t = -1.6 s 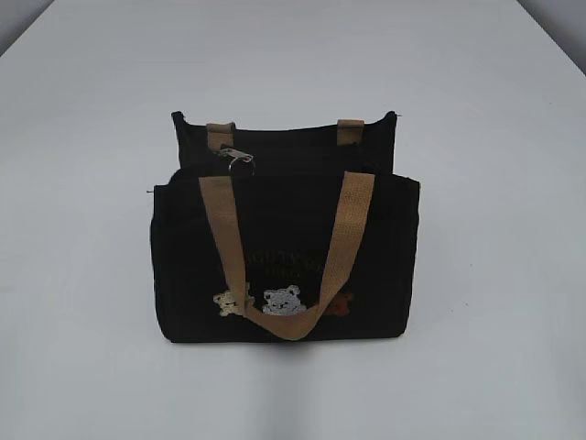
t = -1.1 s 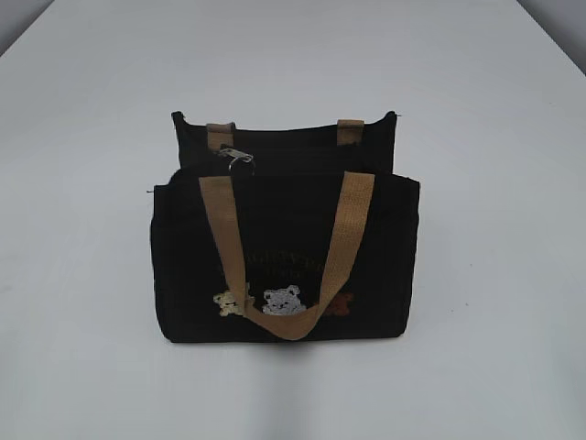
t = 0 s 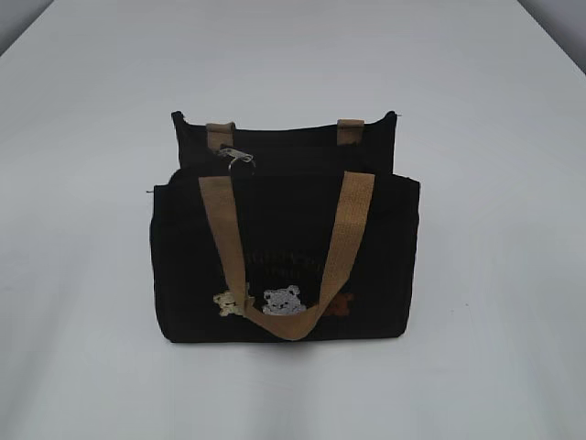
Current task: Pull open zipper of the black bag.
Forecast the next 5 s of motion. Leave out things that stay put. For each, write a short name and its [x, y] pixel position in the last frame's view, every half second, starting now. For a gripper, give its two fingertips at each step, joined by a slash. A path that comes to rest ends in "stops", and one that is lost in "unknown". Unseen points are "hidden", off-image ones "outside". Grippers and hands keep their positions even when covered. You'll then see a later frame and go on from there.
metal zipper pull with ring: [238, 160] [236, 160] [233, 160] [233, 162] [235, 164] [236, 166] [238, 167] [234, 169] [258, 166] [338, 149] [438, 149]
robot's left gripper: outside [51, 101]/[81, 83] [196, 168]/[227, 159] [216, 172]/[216, 172] [205, 157]/[206, 157] stops
robot's right gripper: outside [581, 146]/outside [413, 132]/[449, 94] [291, 158]/[318, 117] [254, 176]/[276, 137] [249, 159]/[270, 125] [238, 153]/[262, 123] [236, 177]/[252, 158] [249, 167]/[253, 161] [350, 141]/[354, 136] [444, 143]/[449, 140]

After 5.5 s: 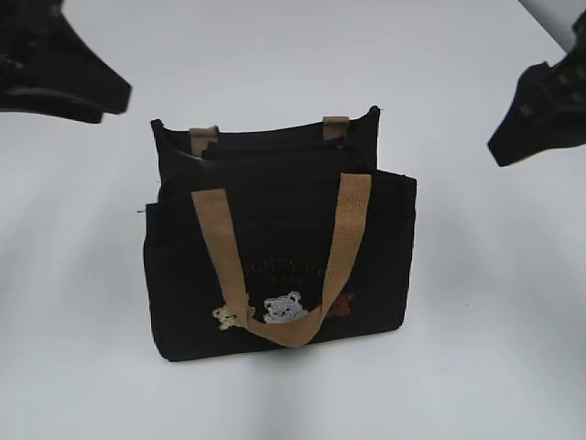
robot's left gripper: [107, 100]/[127, 95] outside stops
robot's right gripper: [503, 157]/[547, 138] outside outside stops

